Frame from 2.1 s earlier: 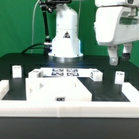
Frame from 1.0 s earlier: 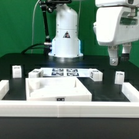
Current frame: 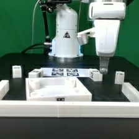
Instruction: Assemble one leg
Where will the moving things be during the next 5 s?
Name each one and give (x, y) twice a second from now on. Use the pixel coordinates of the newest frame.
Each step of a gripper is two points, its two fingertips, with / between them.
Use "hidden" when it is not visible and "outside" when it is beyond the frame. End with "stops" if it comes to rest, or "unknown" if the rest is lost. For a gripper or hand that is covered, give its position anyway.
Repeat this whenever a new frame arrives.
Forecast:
white square tabletop: (57, 92) (57, 92) (57, 92) (57, 92) (57, 92) (57, 92) (57, 92) (56, 92) (56, 92) (59, 92) (91, 93)
gripper: (103, 73)/(102, 69) (86, 72)/(80, 68) (82, 72)/(77, 68) (62, 76)/(58, 71) (60, 82)/(57, 76) (60, 84)/(57, 77) (61, 86)/(58, 79) (60, 87)/(58, 82) (59, 84)/(59, 84) (67, 85)/(67, 84) (93, 86)/(93, 85)

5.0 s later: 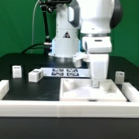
white square tabletop: (91, 93) (102, 93) stops
gripper: (93, 86)/(93, 85) (104, 87)/(104, 87) (105, 89)/(102, 85) (106, 91)/(102, 84) (107, 83)/(103, 77) (110, 73)/(108, 69) (106, 72)/(114, 69) (106, 72)/(120, 69) (112, 71)/(131, 69) (111, 72)/(131, 71) (111, 72)/(131, 71)

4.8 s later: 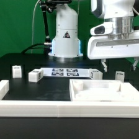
white table leg with tags: (120, 78) (120, 78) (120, 78) (120, 78) (120, 78) (120, 78) (120, 75) (121, 68) (122, 62) (121, 55) (119, 51)
gripper: (110, 72)/(131, 71) (111, 71)/(131, 71) (113, 69)/(133, 69) (110, 70)/(130, 71) (112, 73)/(131, 74) (111, 76)/(129, 77) (115, 77)/(124, 77) (116, 76)/(124, 76) (118, 56)/(127, 56) (117, 58)/(125, 58) (114, 48)/(123, 48)

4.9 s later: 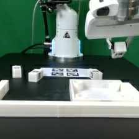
white table leg with tags: (119, 50) (119, 54) (120, 57) (120, 61) (126, 67) (129, 73) (128, 79) (128, 82) stops
gripper: (114, 47)/(123, 47) (110, 53)/(120, 52) (110, 52)/(120, 51) (114, 58)/(125, 57) (116, 61)/(127, 60) (123, 72)/(135, 70) (122, 76)/(133, 75) (122, 80)/(133, 78) (118, 81)/(135, 79) (114, 81)/(138, 79) (115, 76)/outside

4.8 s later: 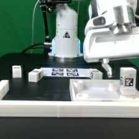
gripper: (115, 76)/outside (116, 79)/outside (116, 79)/outside (121, 78)/(133, 77) (121, 77)/(133, 77) (124, 76)/(134, 78) (117, 77)/outside (118, 77)/outside (122, 77)/outside (124, 78)/outside (124, 78)/(135, 77)

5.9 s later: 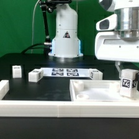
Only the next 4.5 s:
gripper: (126, 79)/(138, 80) (120, 79)/outside (117, 80)/outside (119, 80)/outside (122, 80)/(138, 78) (125, 79)/(137, 79) (124, 79)/(136, 80) (125, 78)/(135, 81) (119, 77)/outside (118, 79)/outside

